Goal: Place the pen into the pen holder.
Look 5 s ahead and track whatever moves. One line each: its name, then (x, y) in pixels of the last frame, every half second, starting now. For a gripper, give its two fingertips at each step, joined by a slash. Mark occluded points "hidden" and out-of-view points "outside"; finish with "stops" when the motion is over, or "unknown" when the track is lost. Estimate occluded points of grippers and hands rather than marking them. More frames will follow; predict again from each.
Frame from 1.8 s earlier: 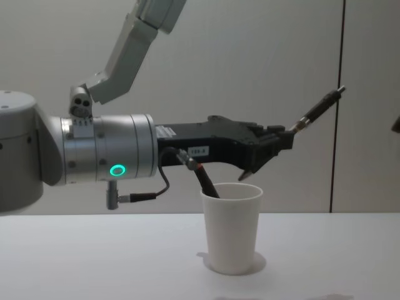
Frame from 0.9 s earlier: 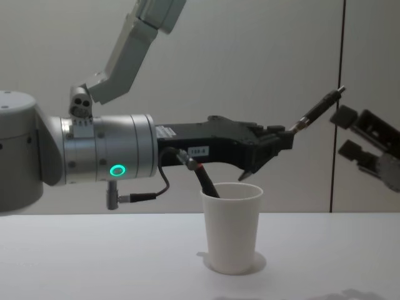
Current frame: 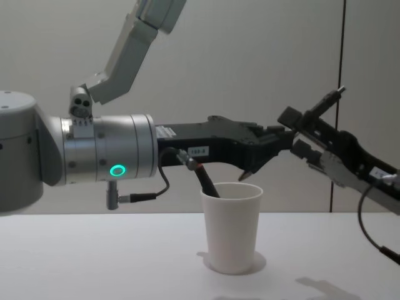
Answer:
right gripper: (284, 115)/(296, 147) (273, 113)/(284, 146) (269, 111)/(281, 145) (277, 106)/(289, 141) (287, 100)/(298, 136) (293, 93)/(304, 131) (298, 88)/(308, 128) (299, 90)/(309, 129) (297, 93)/(307, 127) (294, 99)/(302, 120) (297, 100)/(301, 114)

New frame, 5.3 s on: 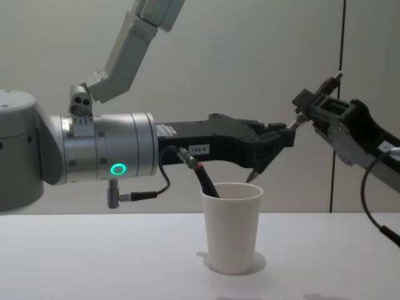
black retractable pen: (294, 127) (298, 123) (300, 121) (309, 115) (322, 106) (335, 96) (346, 89) (344, 87) (333, 89) (316, 94) (299, 100)
left gripper: (291, 138)/(283, 130) (300, 144)/(277, 130) (307, 149)/(270, 127) (309, 151)/(267, 126) stops
right gripper: (298, 97)/(302, 112) (303, 93)/(307, 107) (306, 92)/(309, 106) (313, 86)/(317, 99) (324, 77)/(328, 88) (334, 68)/(340, 77) (344, 61)/(350, 69) (341, 60)/(347, 67) (330, 63)/(336, 69) (312, 69)/(318, 74) (295, 76)/(300, 81)

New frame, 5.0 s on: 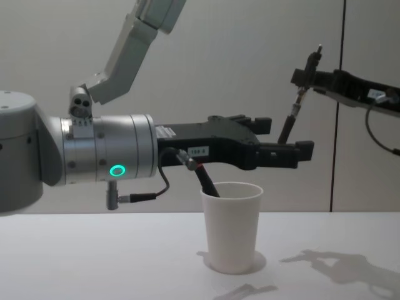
black retractable pen: (299, 100) (281, 112) (266, 130) (256, 162) (247, 195) (240, 221) stops
left gripper: (309, 151)/(267, 126) (309, 151)/(267, 126) (309, 151)/(267, 126) (309, 151)/(267, 126) (309, 151)/(267, 126) (309, 151)/(267, 126) (309, 151)/(267, 126) (309, 151)/(267, 126) (309, 151)/(267, 126) (306, 151)/(263, 126) (290, 152)/(246, 128)
right gripper: (295, 76)/(300, 81) (276, 89)/(281, 94) (261, 103)/(267, 108) (253, 108)/(264, 114) (245, 113)/(261, 121) (241, 116)/(262, 124) (258, 106)/(280, 116) (286, 97)/(308, 107) (318, 97)/(342, 108) (331, 108)/(358, 117) (325, 131)/(361, 135)

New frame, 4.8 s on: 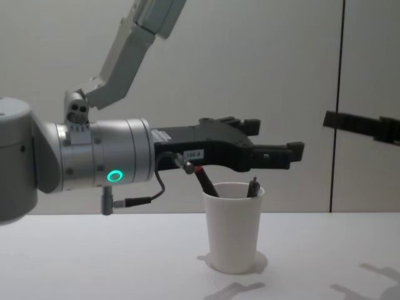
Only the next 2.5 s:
left gripper: (300, 151)/(256, 127) (276, 152)/(230, 129) (252, 153)/(203, 131) (228, 153)/(174, 133) (208, 153)/(151, 134) (201, 153)/(143, 134)
right gripper: (327, 119)/(358, 126) (323, 149)/(364, 148) (334, 159)/(385, 154) (343, 165)/(398, 157) stops

